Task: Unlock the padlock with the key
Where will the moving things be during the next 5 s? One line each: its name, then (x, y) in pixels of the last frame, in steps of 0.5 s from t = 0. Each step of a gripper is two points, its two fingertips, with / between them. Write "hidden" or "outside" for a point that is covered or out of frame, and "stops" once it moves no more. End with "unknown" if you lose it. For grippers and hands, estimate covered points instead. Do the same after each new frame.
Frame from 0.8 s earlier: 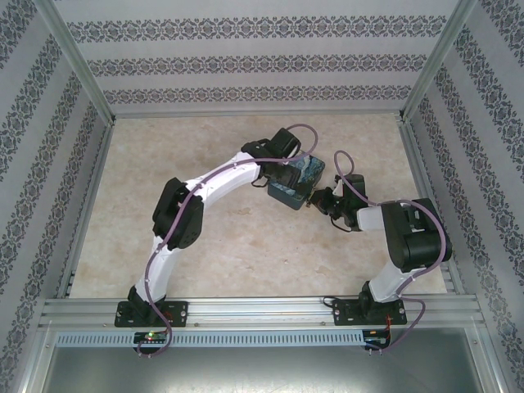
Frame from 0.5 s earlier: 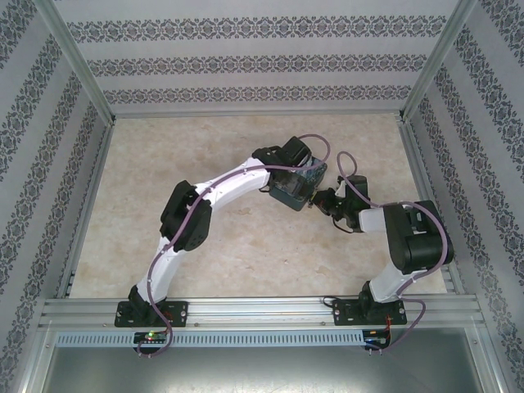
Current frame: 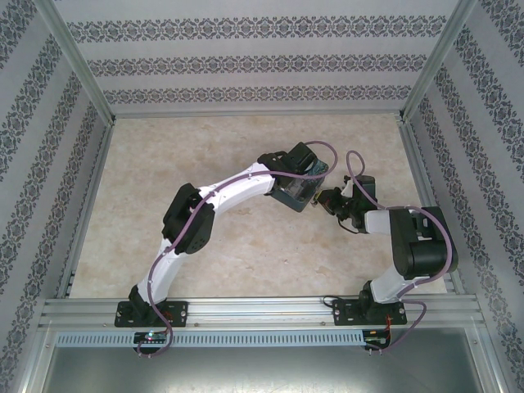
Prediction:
small blue padlock with keys: (317, 196) (318, 191) (332, 182) (316, 207) (278, 229) (251, 235) (261, 234) stops
robot's left gripper: (279, 174)/(295, 187) (280, 175)/(295, 187) (280, 174)/(296, 187) (277, 174)/(297, 188) (244, 167)/(269, 176) (211, 181)/(238, 186) (204, 178)/(232, 183) (170, 182)/(202, 183) (140, 185)/(171, 180) (142, 188)/(171, 183) (156, 187)/(184, 187)
robot's right gripper: (318, 197)/(318, 198) (319, 191)/(320, 192) (329, 180)/(330, 181) (323, 208)/(323, 209) (275, 240)/(276, 241) (253, 234)/(256, 235) (266, 212)/(281, 219) (319, 180)/(338, 192) (353, 173)/(382, 184) (355, 179)/(383, 188) (339, 182)/(367, 183)

